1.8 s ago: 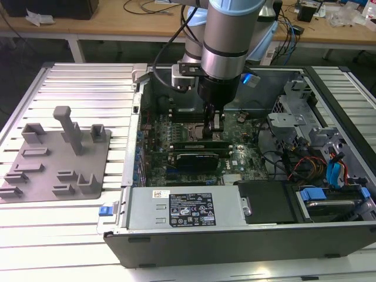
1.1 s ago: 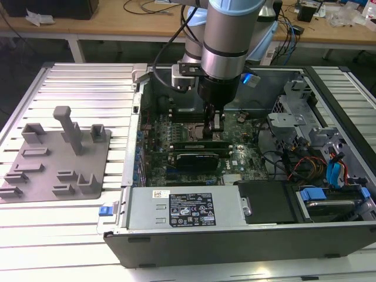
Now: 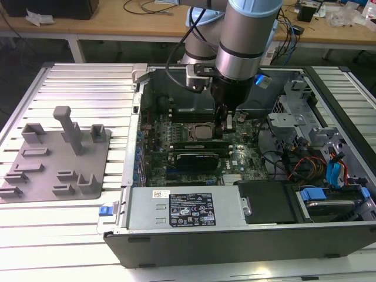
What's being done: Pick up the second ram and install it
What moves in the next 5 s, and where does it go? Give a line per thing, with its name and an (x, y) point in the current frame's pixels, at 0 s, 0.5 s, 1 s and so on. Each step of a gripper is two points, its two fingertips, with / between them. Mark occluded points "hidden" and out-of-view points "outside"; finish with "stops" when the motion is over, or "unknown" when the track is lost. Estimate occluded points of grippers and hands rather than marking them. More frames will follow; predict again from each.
gripper: (215, 143)/(215, 143) (215, 144)/(215, 144) (218, 144)/(218, 144) (223, 145)/(223, 145) (223, 145)/(223, 145) (223, 146)/(223, 146) (223, 147)/(223, 147) (223, 147)/(223, 147) (223, 148)/(223, 148) (223, 148)/(223, 148) (224, 145)/(224, 145)

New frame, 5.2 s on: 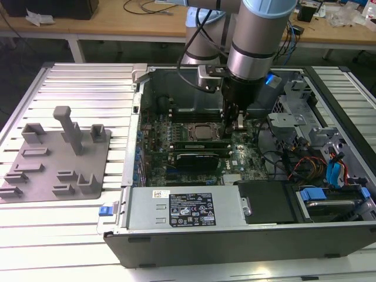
gripper: (224, 143)/(224, 143) (224, 143)/(224, 143) (221, 143)/(221, 143) (206, 143)/(206, 143) (196, 142)/(196, 142) (190, 143)/(190, 143) (188, 144)/(188, 144) (188, 145)/(188, 145) stops

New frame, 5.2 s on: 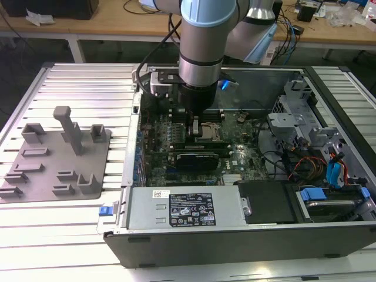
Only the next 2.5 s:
gripper: (188, 148)/(188, 148) (188, 148)/(188, 148) (188, 144)/(188, 144) (190, 142)/(190, 142) (203, 141)/(203, 141) (205, 142)/(205, 142)

